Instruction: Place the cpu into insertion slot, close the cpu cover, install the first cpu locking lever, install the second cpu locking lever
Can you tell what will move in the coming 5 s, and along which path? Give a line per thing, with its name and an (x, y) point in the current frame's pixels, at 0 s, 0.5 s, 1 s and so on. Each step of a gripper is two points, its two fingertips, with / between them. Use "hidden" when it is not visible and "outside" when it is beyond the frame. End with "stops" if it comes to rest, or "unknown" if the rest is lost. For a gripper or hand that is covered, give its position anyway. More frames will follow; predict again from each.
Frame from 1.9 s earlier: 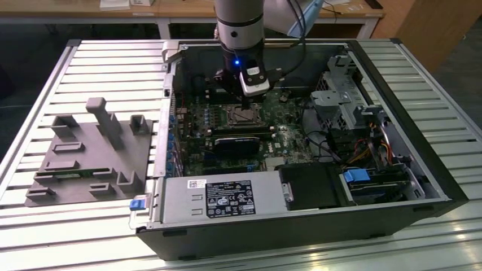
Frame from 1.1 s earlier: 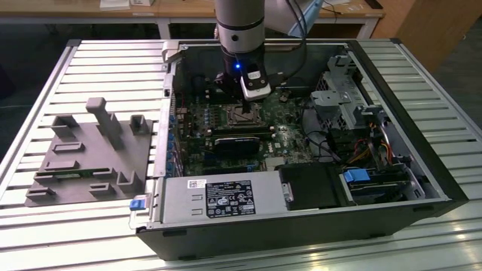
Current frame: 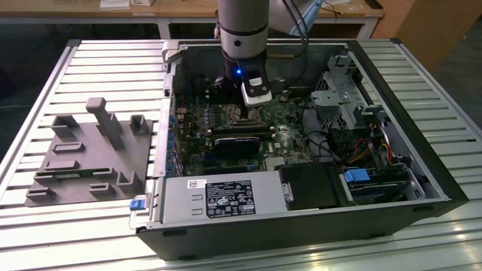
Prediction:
gripper: (247, 115)/(246, 115) (244, 117)/(243, 117) (244, 117)/(243, 117) (243, 118)/(243, 118) (242, 119)/(242, 119) (241, 120)/(241, 120) (241, 119)/(241, 119) (241, 119)/(241, 119) (241, 120)/(240, 120) stops

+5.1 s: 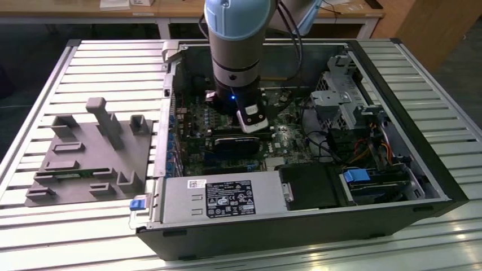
gripper: (237, 121)/(237, 121) (236, 122)/(235, 122) (234, 124)/(234, 123) (232, 124)/(232, 124) (231, 125)/(231, 125) (229, 125)/(229, 125) stops

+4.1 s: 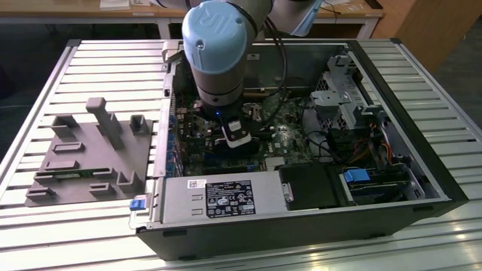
gripper: (226, 126)/(225, 126) (225, 126)/(225, 126) (226, 126)/(225, 126) (226, 124)/(225, 124) (226, 121)/(225, 121) (227, 120)/(227, 120) (232, 120)/(232, 120) (238, 120)/(237, 120) (240, 120)/(240, 120) stops

